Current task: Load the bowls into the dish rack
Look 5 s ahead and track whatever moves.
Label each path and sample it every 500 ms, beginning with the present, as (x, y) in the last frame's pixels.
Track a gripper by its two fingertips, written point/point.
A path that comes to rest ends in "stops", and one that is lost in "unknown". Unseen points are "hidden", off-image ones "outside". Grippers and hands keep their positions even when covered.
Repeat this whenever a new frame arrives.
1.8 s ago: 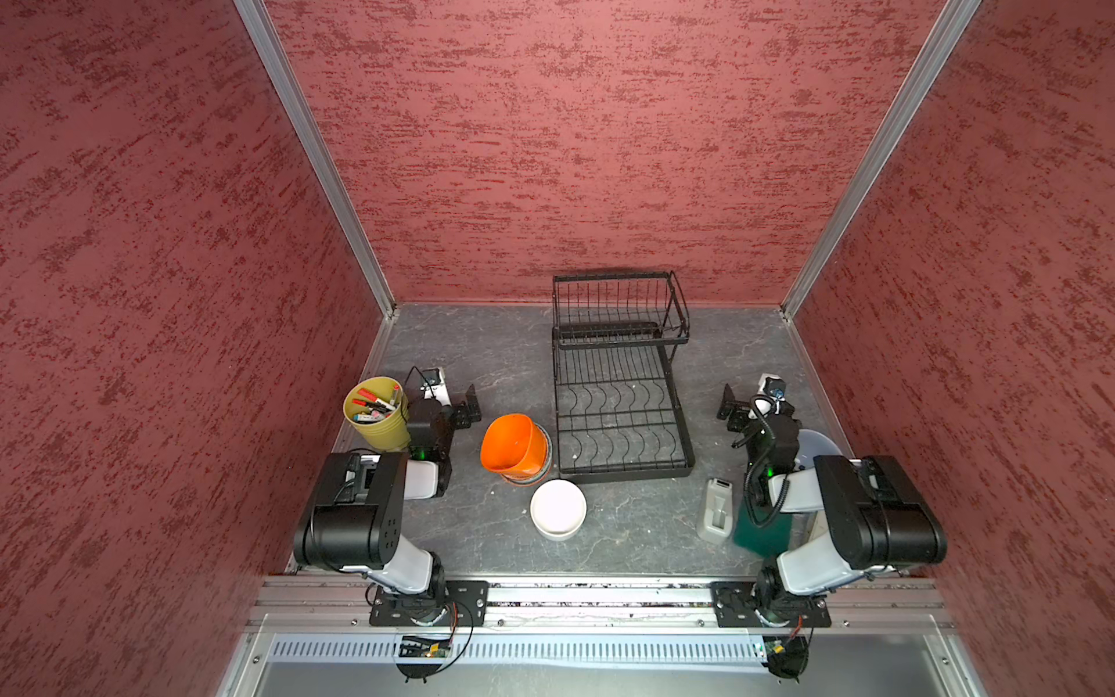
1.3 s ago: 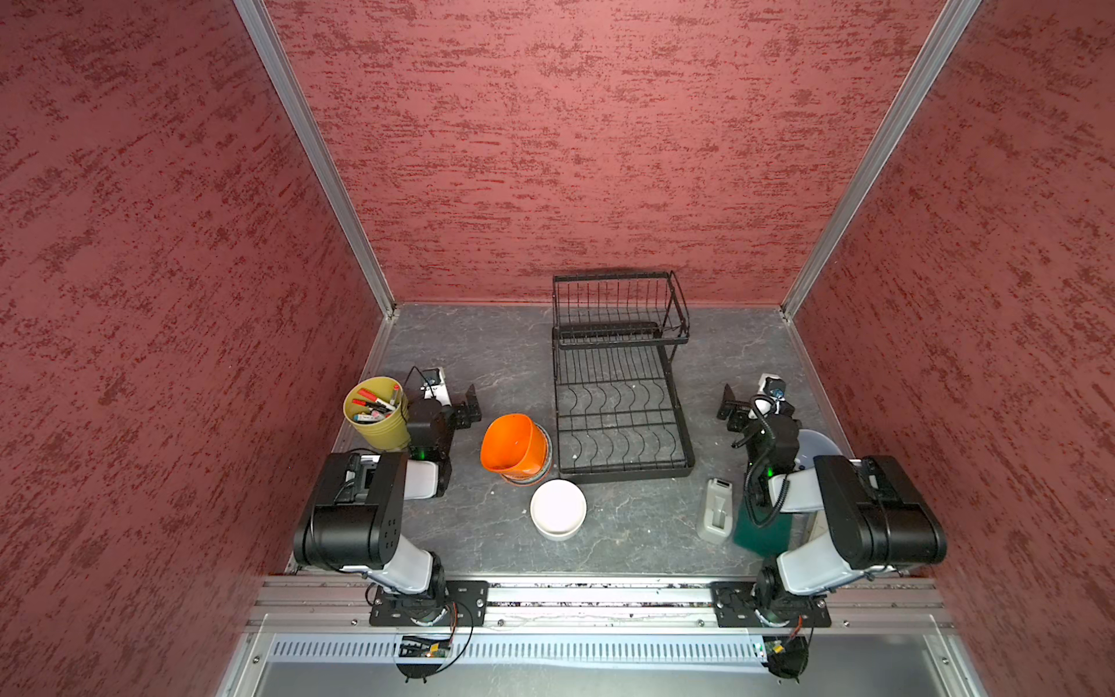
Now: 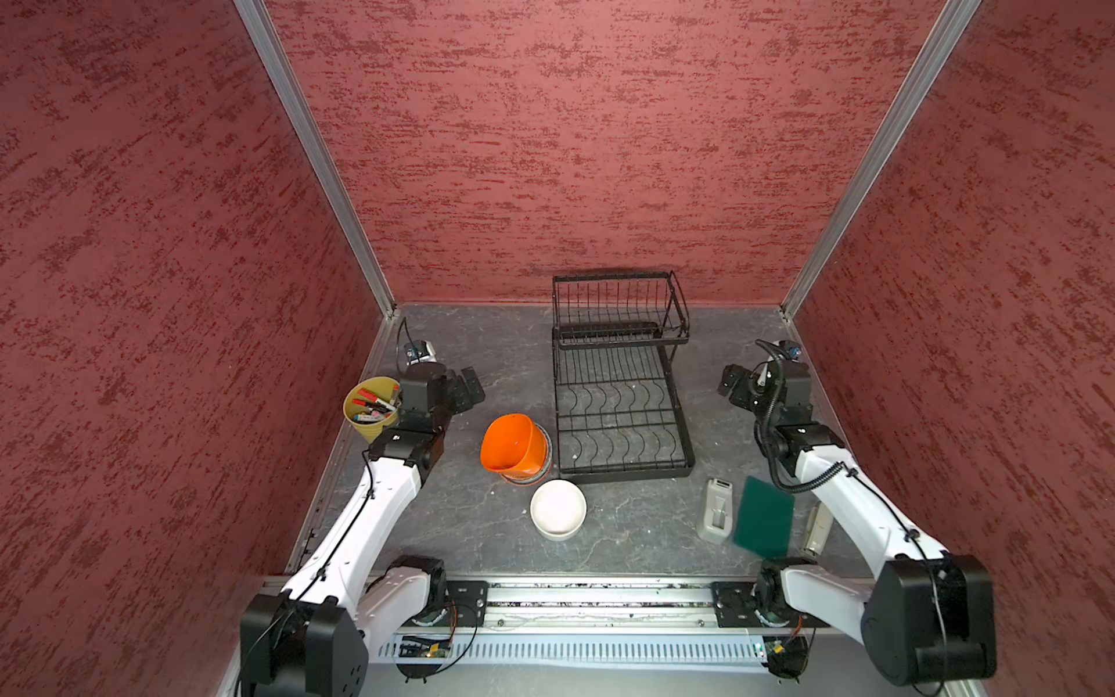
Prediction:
orange bowl: (512, 446) (512, 446) (512, 446) (512, 446) (512, 446) (512, 446) (511, 443) (531, 434) (566, 423) (595, 415) (601, 418)
robot's left gripper: (429, 386)/(472, 371) (460, 406)/(506, 398) (480, 431)/(526, 427) (503, 432)/(539, 432) (518, 438)/(543, 439) (537, 440)/(547, 441) (540, 440)/(542, 440) (534, 429)/(536, 429) (572, 419)/(573, 420) (609, 432)/(610, 433) (614, 446)/(615, 447)
robot's right gripper: (726, 369)/(766, 385) (693, 392)/(733, 406) (677, 403)/(715, 415) (668, 402)/(701, 412) (662, 403)/(696, 412) (659, 400)/(691, 410) (657, 402)/(690, 411) (649, 402)/(679, 410) (643, 402)/(669, 407) (644, 404)/(670, 408) (634, 404)/(657, 406)

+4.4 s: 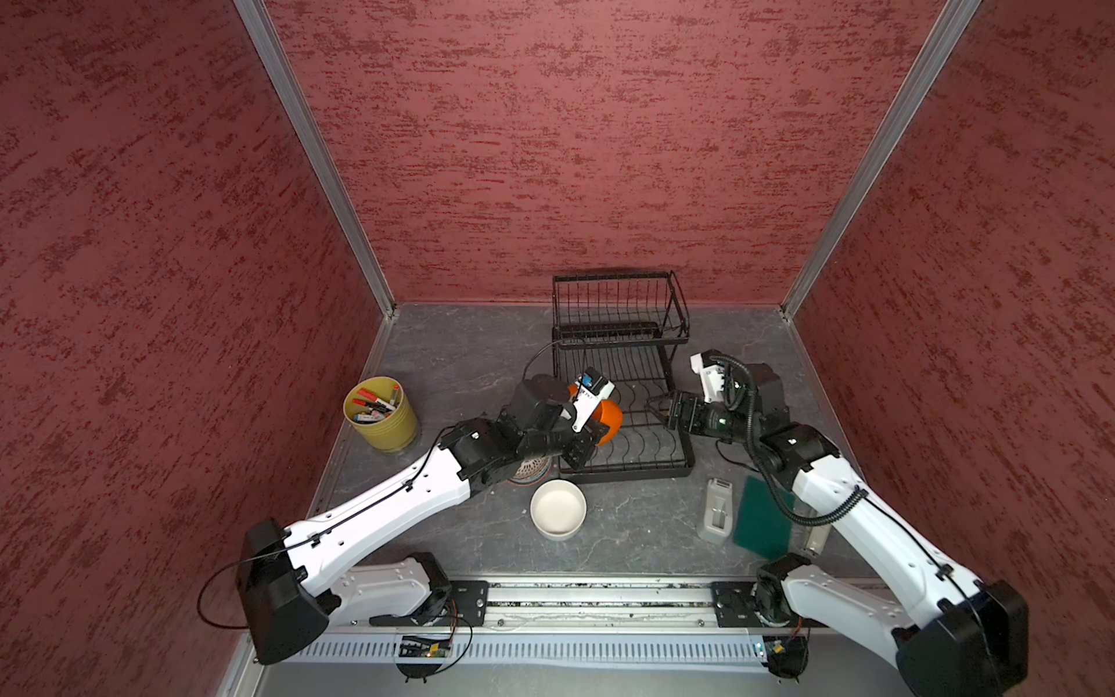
orange bowl: (594, 415) (599, 418) (606, 415) (612, 416) (613, 415) (612, 409) (609, 405) (608, 403) (609, 401) (615, 398) (629, 400)
robot's left gripper: (606, 428)/(607, 429) (613, 446)/(614, 448) (620, 444)/(621, 445) (623, 448)/(624, 450) (623, 446)/(623, 448) (625, 439)/(626, 441) (624, 435)/(625, 437) (624, 433)/(625, 435) (626, 420)/(632, 437) (622, 415)/(635, 451) (582, 392)/(611, 436)
robot's right gripper: (644, 404)/(671, 408) (635, 402)/(659, 404) (628, 407)/(650, 407) (617, 414)/(640, 413) (615, 416)/(636, 414) (613, 416)/(632, 415) (613, 413)/(631, 413) (613, 411)/(631, 411) (614, 411)/(632, 412) (617, 406)/(638, 407) (627, 405)/(654, 404)

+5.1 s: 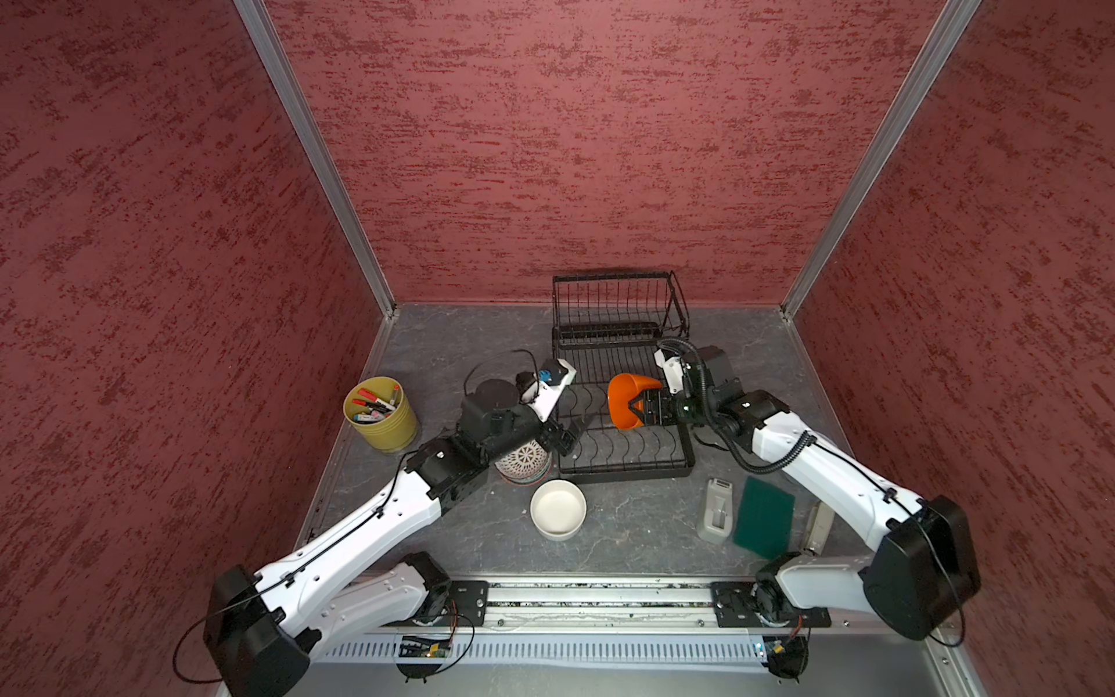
orange bowl: (634, 401) (636, 398) (639, 385) (639, 374) (639, 367) (638, 358) (638, 350) stops
robot's left gripper: (560, 379)/(595, 414) (507, 374)/(547, 376) (500, 379)/(539, 377) stops
robot's right gripper: (629, 406)/(657, 402) (628, 403)/(660, 392) (625, 397)/(655, 381) (628, 391)/(655, 372) (629, 383)/(651, 363) (626, 374)/(645, 353) (635, 366)/(652, 346) (636, 364)/(653, 344) (635, 368)/(655, 343) (630, 370)/(653, 346) (625, 369)/(653, 347)

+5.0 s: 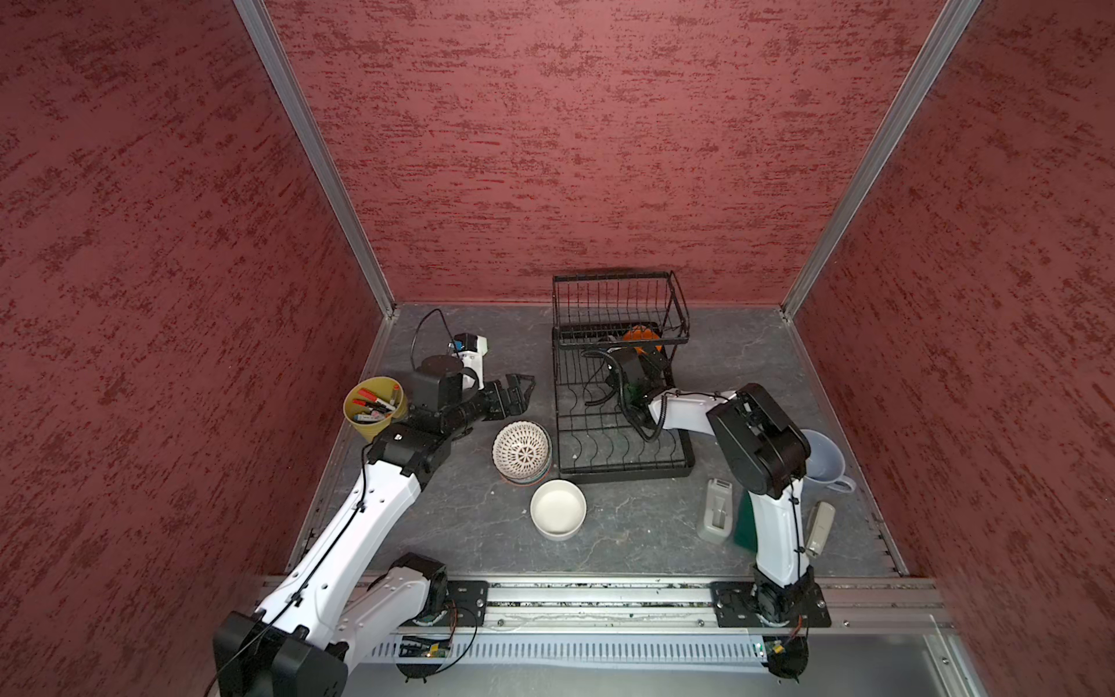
robot's left gripper: (496, 385)/(534, 380) (495, 385)/(533, 380) (495, 385)/(533, 380) (494, 384)/(532, 380) (494, 385)/(532, 380) (492, 386)/(530, 381) (487, 395)/(526, 386) (473, 416)/(517, 402) (484, 463)/(534, 456) (497, 507)/(547, 497) (511, 513)/(557, 503)
robot's right gripper: (626, 369)/(653, 347) (623, 369)/(651, 347) (617, 370)/(642, 346) (616, 375)/(639, 350) (611, 375)/(638, 350) (599, 391)/(627, 364) (588, 398)/(621, 374) (598, 417)/(632, 404) (606, 415)/(643, 409) (619, 409)/(657, 405) (626, 414)/(665, 410)

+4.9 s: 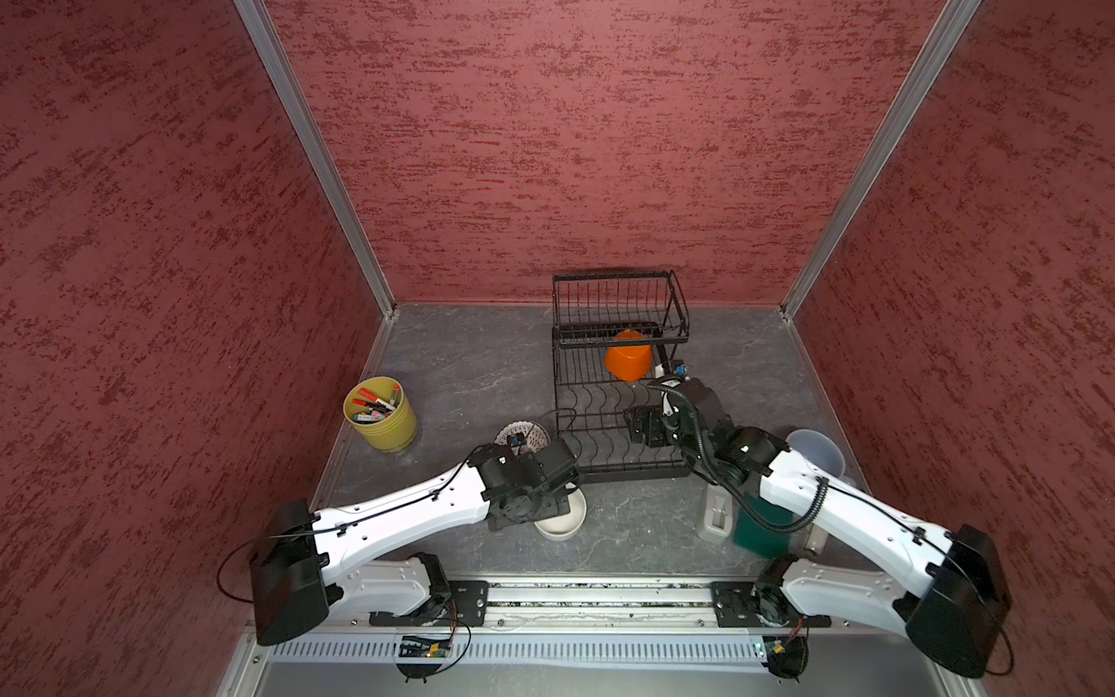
plain white bowl: (557, 509) (557, 509) (557, 509) (563, 511) (574, 508) (586, 500) (598, 458) (609, 422) (618, 411) stops
robot's left gripper: (509, 513)/(557, 502) (519, 517)/(550, 512) (530, 518)/(540, 517) (537, 516)/(540, 515) (545, 515)/(548, 515) (563, 498)/(565, 498) (580, 449)/(583, 449) (588, 423)/(591, 422) (601, 414)/(603, 413) stops

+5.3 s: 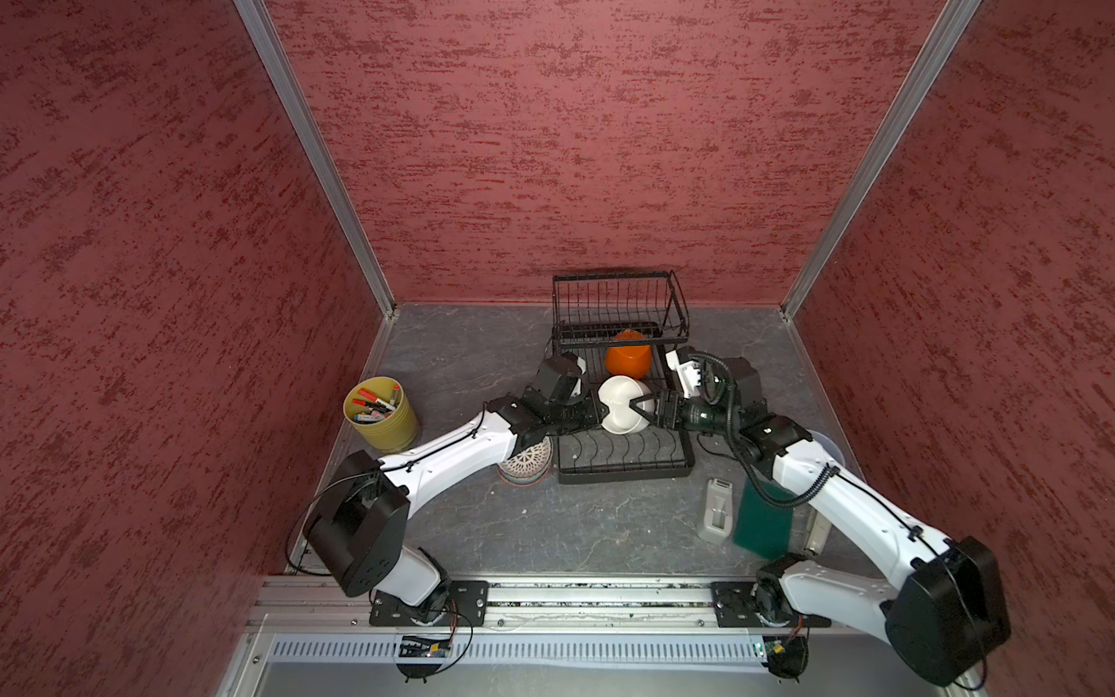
plain white bowl: (624, 404) (627, 408) (635, 411) (628, 411) (621, 403) (612, 394) (602, 384) (590, 377) (584, 371) (581, 362) (582, 357)
robot's left gripper: (606, 411)/(609, 410) (598, 408)/(623, 400) (585, 405)/(623, 397) (546, 397)/(588, 391) (504, 414)/(545, 402) (488, 421)/(528, 405) (482, 425)/(522, 408) (477, 425)/(516, 407) (471, 431)/(510, 412) stops
robot's right gripper: (629, 404)/(643, 405) (632, 406)/(646, 407) (638, 410)/(655, 410) (626, 413)/(645, 407) (615, 408)/(634, 397) (606, 402)/(624, 387) (597, 394)/(611, 377) (590, 381)/(602, 363) (585, 379)/(595, 361) (585, 366)/(594, 348) (588, 362)/(597, 344)

